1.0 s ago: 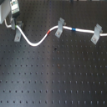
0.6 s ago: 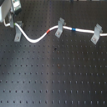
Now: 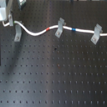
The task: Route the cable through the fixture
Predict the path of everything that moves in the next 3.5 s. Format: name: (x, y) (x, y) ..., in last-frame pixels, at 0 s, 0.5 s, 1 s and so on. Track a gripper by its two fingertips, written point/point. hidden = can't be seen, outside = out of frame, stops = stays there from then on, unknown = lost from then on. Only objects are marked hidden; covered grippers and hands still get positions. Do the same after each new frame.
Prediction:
white cable: (52, 27) (51, 29) (47, 32) (46, 34) (46, 32) (47, 29) (47, 30) (47, 31)
robot gripper: (12, 26)/(12, 24) (13, 27)/(13, 25) (14, 28)/(14, 25) (15, 28)/(13, 26) (13, 27)/(11, 25) (11, 26)/(10, 24) (12, 30)/(11, 28) (13, 34)/(12, 32)

